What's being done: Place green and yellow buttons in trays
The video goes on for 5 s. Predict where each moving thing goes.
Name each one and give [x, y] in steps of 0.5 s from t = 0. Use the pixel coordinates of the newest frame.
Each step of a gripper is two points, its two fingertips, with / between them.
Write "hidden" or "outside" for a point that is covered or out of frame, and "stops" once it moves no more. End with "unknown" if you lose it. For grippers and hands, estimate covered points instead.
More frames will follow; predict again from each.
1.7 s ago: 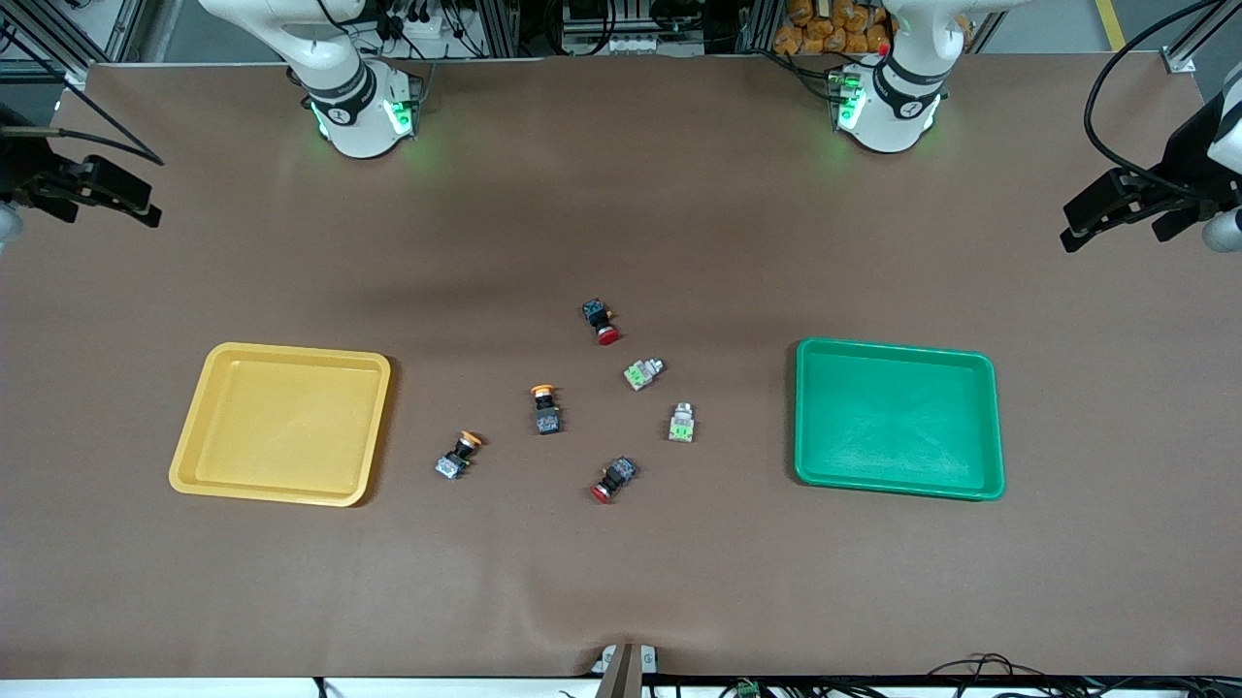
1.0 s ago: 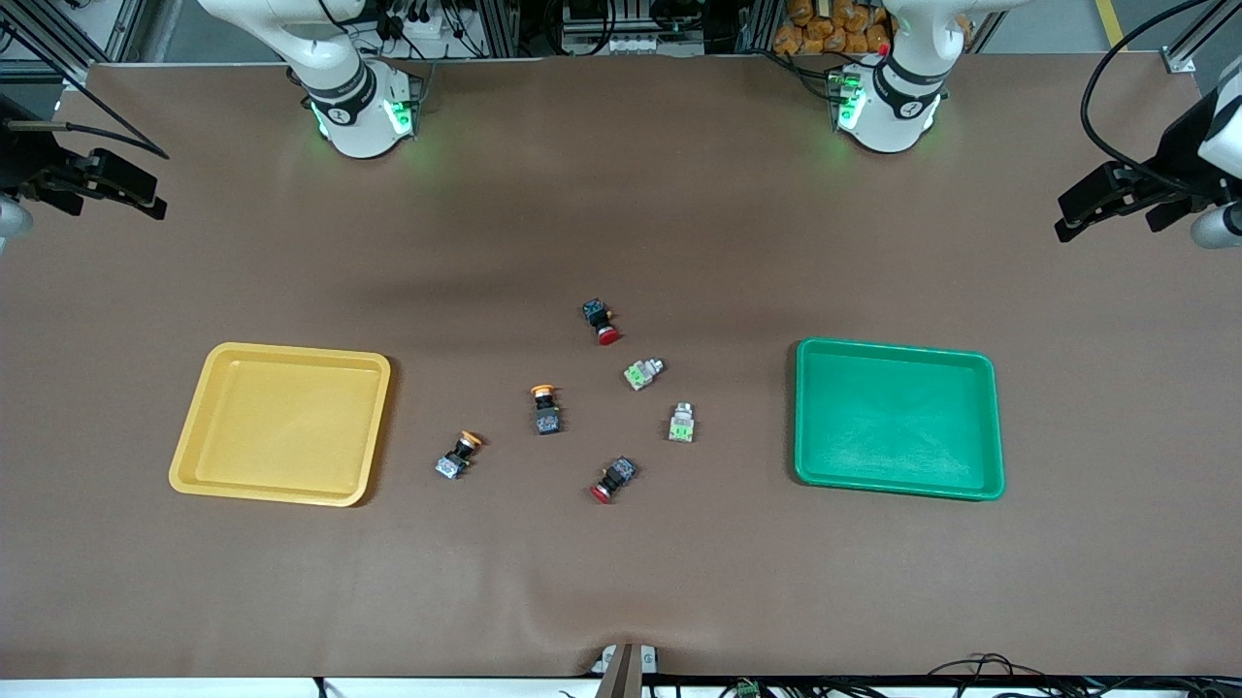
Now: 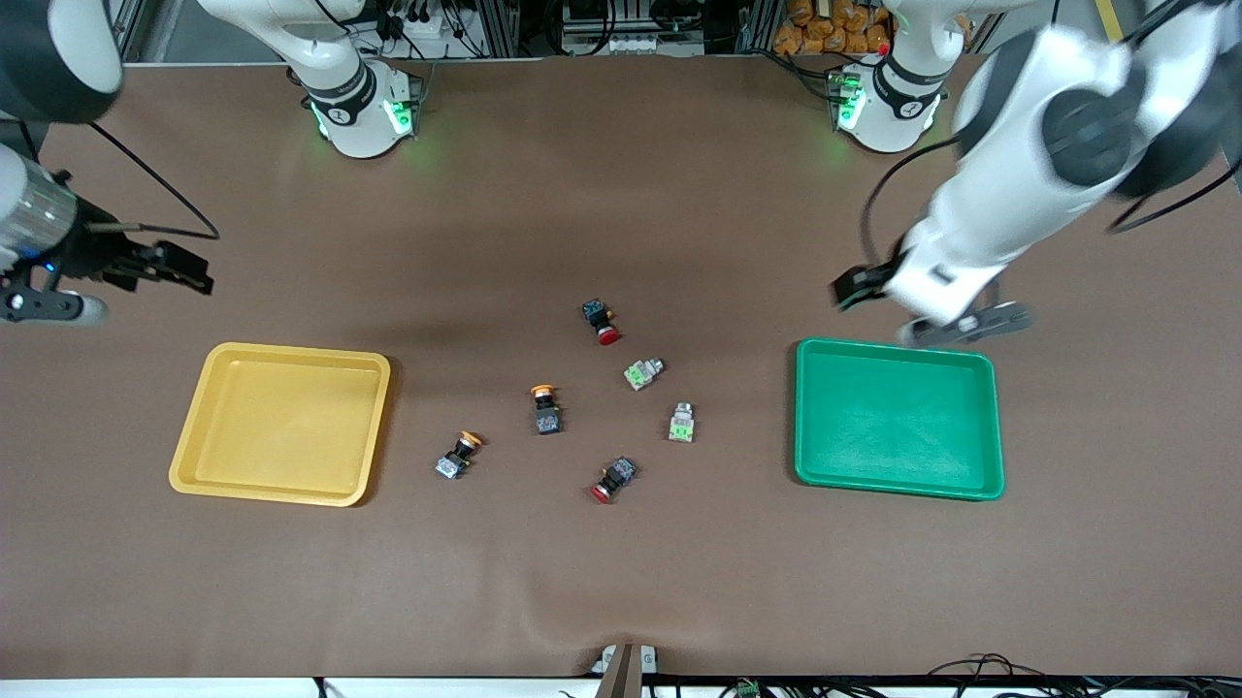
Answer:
green and white button: [681, 423] [681, 423] [681, 423] [681, 423] hidden hidden hidden hidden [965, 415] stops
yellow-capped black button: [458, 456] [458, 456] [458, 456] [458, 456] [458, 456] [458, 456] [458, 456] [450, 456] [398, 449] [289, 420] [225, 393]
robot's left gripper: [847, 306]/[914, 294] [712, 359]/[769, 345] [673, 401]/[727, 397] [654, 417]/[705, 421] [673, 433]/[695, 435] [771, 449]/[796, 450] [902, 411]/[928, 413] [950, 414]/[978, 414] [905, 418]/[961, 416] [714, 387]/[764, 372] [621, 390]/[666, 368]
robot's right gripper: [138, 284]/[207, 286] [175, 334]/[243, 334] [307, 405]/[348, 424] [381, 442]/[411, 476] [438, 441]/[467, 476] [449, 436]/[479, 468] [447, 428]/[480, 457] [455, 440]/[468, 450] [403, 431]/[418, 440] [280, 397]/[297, 402] [213, 373]/[229, 375]

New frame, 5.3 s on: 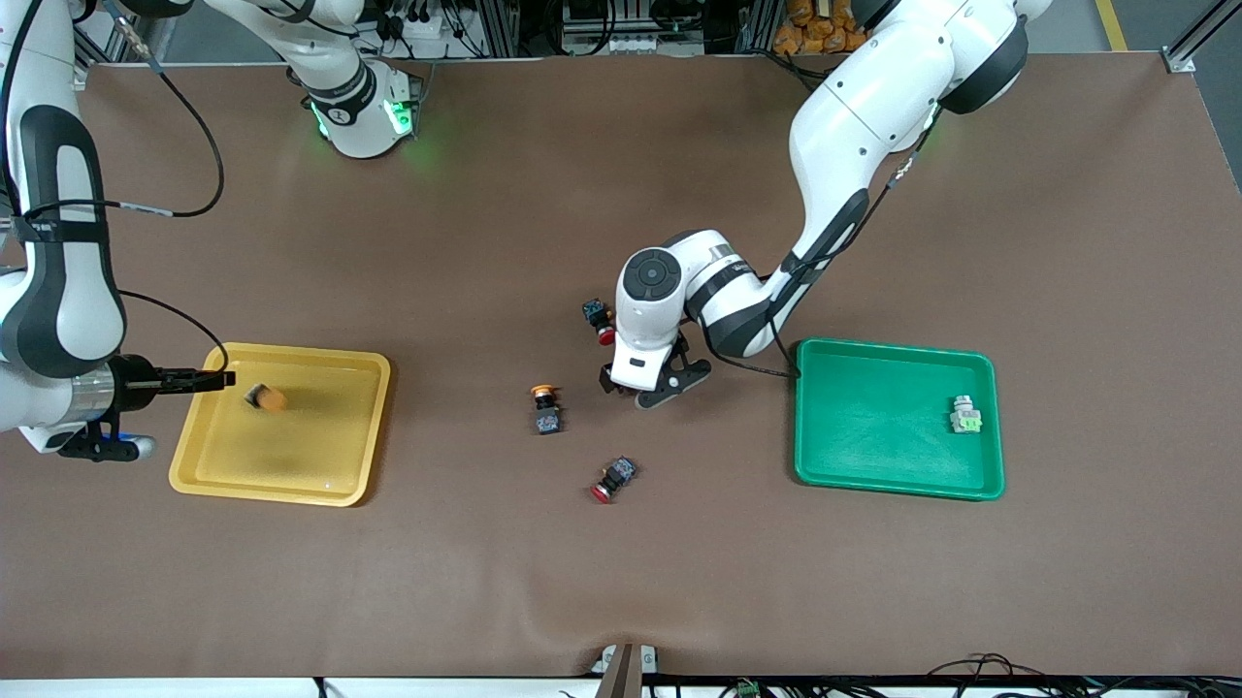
yellow-capped black button: [545, 409] [545, 409] [545, 409] [545, 409] [545, 409] [545, 409] hidden hidden [386, 469] hidden [297, 458]
robot's left gripper: [619, 389]/[661, 366] [627, 387]/[669, 362] [643, 381]/[667, 366] [665, 375]/[680, 366] [774, 382]/[792, 374] [871, 401]/[889, 392] [884, 408]/[933, 384] [889, 391]/[953, 370] [899, 368]/[969, 347] [958, 336]/[1035, 317] [986, 284]/[1069, 267]
robot's right gripper: [198, 376]/[232, 377] [211, 410]/[259, 393] [335, 457]/[381, 429] [420, 455]/[469, 436] [491, 429]/[540, 417] [519, 428]/[567, 413] [538, 424]/[573, 415] [527, 440]/[549, 435] [399, 480]/[424, 473] [288, 476]/[311, 461] [293, 466]/[326, 433]

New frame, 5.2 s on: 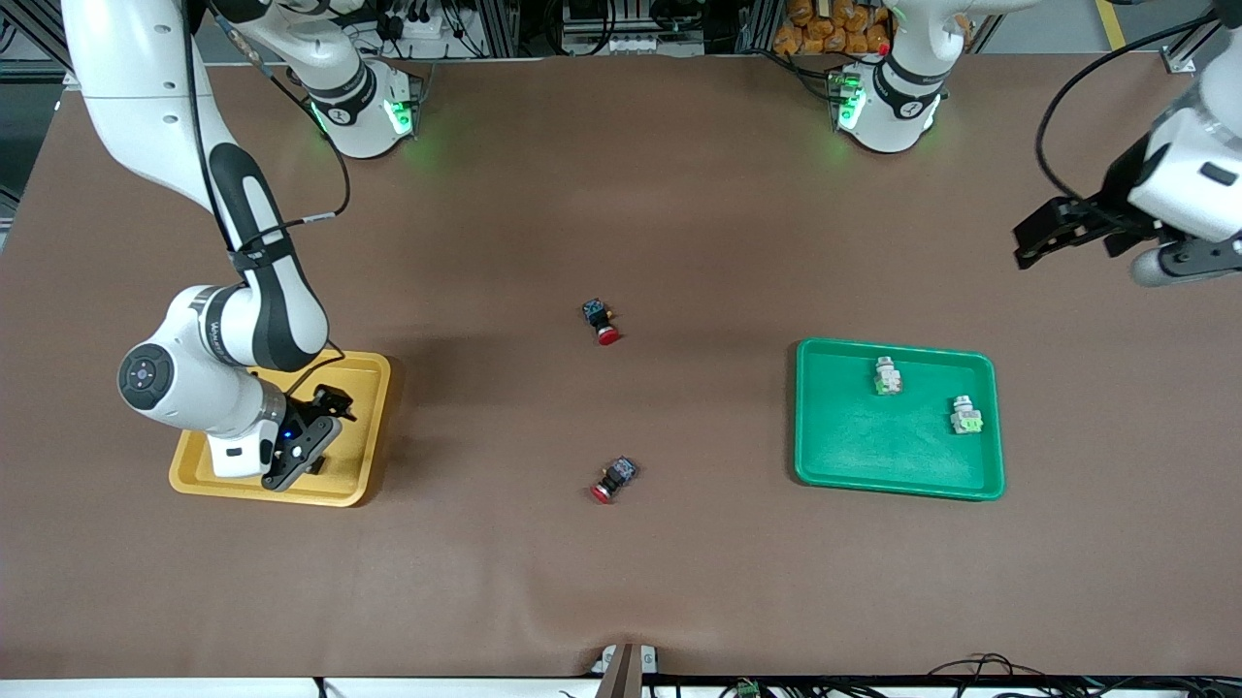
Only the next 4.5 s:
robot's left gripper: [1023, 265]/[1105, 251] [1059, 229]/[1142, 213] [1058, 219]/[1140, 206] [1051, 218]/[1134, 208] [1053, 217]/[1136, 209] [1054, 217]/[1137, 209] [1057, 217]/[1140, 209] [1061, 216]/[1145, 207] [1068, 216]/[1152, 206] [1071, 216]/[1155, 206]
robot's right gripper: [312, 460]/[350, 419] [281, 433]/[326, 396] [195, 367]/[251, 340] [155, 270]/[222, 266] [91, 232]/[165, 234] [74, 231]/[152, 233] stops

